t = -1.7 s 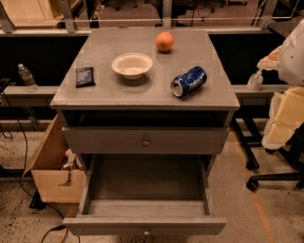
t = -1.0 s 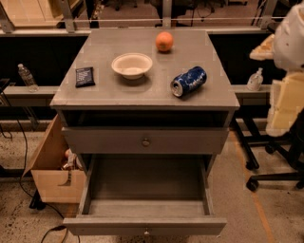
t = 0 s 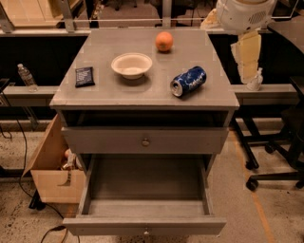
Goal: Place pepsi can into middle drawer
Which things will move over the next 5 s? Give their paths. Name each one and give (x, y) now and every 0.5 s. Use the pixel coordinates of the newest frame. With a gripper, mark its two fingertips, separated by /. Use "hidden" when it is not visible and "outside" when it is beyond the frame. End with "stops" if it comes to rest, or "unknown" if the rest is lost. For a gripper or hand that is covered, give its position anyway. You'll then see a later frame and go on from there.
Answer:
blue pepsi can: (189, 82) (189, 82) (189, 82) (189, 82) (189, 82) (188, 82) (188, 82) (187, 82) (191, 78) (191, 77) (183, 88)
robot gripper with yellow fingers: (201, 27)/(247, 82) (191, 32)/(236, 84) (178, 41)/(225, 87) (163, 52)/(213, 88) (159, 58)/(207, 92) (161, 63)/(202, 95) (168, 72)/(195, 94) (173, 78)/(191, 94) (175, 74)/(196, 91) (174, 75)/(197, 93) (166, 86)/(190, 105)

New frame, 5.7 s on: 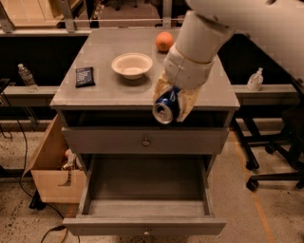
blue pepsi can: (172, 103) (155, 128) (137, 154) (131, 163) (133, 168) (140, 173) (148, 180) (153, 186) (156, 188) (159, 189) (161, 191)
robot gripper with yellow fingers: (155, 100)/(180, 121) (137, 127)/(163, 147) (120, 153)/(145, 173) (114, 161)/(138, 181) (116, 167)/(139, 185) (125, 172)/(146, 188) (134, 178)/(153, 194) (141, 183)/(158, 198) (144, 184)/(161, 200) (147, 185)/(162, 201) (149, 187)/(163, 203)

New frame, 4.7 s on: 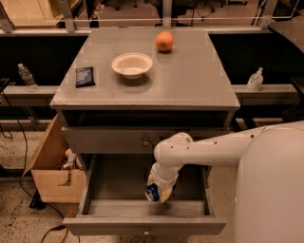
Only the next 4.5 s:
blue pepsi can: (160, 190) (161, 191) (161, 193) (161, 193) (161, 193) (160, 196) (158, 203) stops
robot gripper with yellow fingers: (148, 186)/(162, 202) (149, 187)/(163, 204) (150, 189)/(162, 206) (150, 189)/(162, 206) (150, 189)/(161, 206) (148, 186)/(163, 208) (144, 176)/(170, 214) (146, 174)/(176, 213) (151, 172)/(184, 209) (156, 169)/(191, 206)

